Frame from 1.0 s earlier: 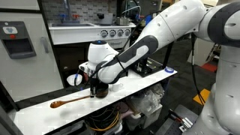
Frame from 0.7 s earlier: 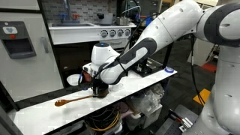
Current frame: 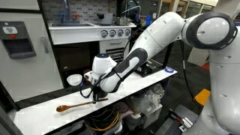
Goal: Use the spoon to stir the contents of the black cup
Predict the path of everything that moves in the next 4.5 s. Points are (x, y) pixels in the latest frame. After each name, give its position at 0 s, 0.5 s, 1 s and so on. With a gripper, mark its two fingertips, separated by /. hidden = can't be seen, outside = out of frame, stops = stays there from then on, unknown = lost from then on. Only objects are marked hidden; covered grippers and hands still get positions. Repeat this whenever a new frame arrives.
brown wooden spoon: (81, 105) (80, 106) (78, 107) (78, 108) (78, 110) stops
gripper: (94, 101)/(94, 102) (92, 103)/(92, 105) (91, 104)/(91, 106) (90, 104)/(90, 106) (91, 106)/(91, 107) (91, 105)/(91, 109) (87, 95)/(88, 104) (91, 77)/(92, 87) (104, 61)/(102, 71) (122, 64)/(117, 72)

